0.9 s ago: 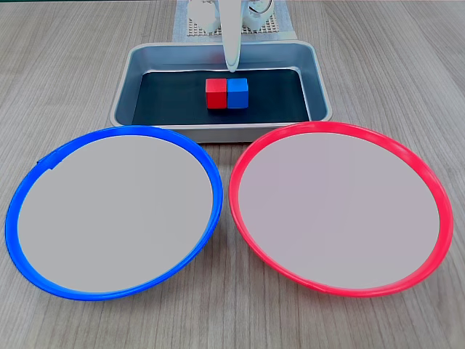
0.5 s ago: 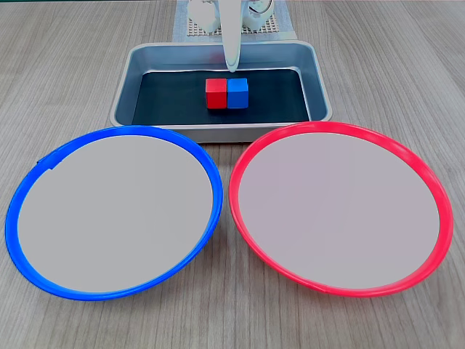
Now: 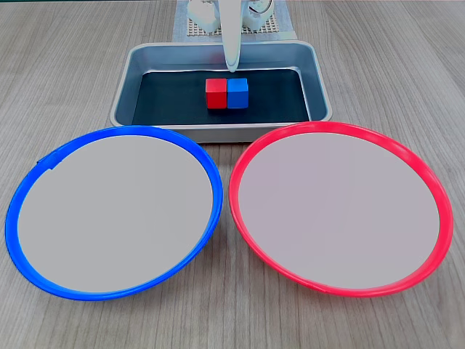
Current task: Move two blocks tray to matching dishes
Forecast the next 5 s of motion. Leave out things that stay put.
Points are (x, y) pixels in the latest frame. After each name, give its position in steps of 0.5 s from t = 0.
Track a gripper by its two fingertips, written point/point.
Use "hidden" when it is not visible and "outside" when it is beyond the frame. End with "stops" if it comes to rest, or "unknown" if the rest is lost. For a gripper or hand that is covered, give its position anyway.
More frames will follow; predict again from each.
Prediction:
blue cube: (238, 93) (238, 93) (238, 93) (241, 96) (231, 71) (157, 151) (132, 206) (128, 222) stops
red cube: (216, 94) (216, 94) (216, 94) (215, 96) (214, 97) (214, 97) (214, 97) (214, 97) (216, 97) (268, 99) (329, 153)
white robot gripper: (232, 71)/(232, 65) (234, 71)/(234, 65) (230, 59)/(229, 64) (235, 79)/(233, 93) (226, 64)/(223, 76) (152, 140)/(146, 159) (168, 84)/(174, 72) (186, 63)/(214, 57) (195, 88)/(228, 94) (251, 101)/(286, 105) (309, 139)/(356, 144)

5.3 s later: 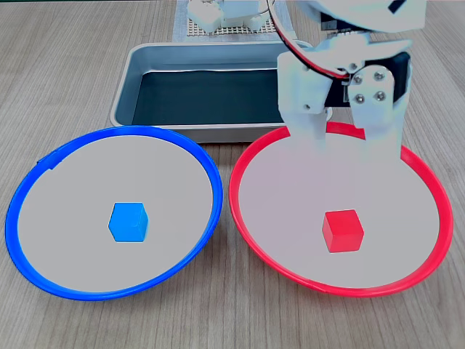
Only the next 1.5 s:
white robot gripper: (318, 191)/(378, 198) (234, 51)/(233, 44) (219, 70)/(218, 64) (219, 71)/(217, 65)

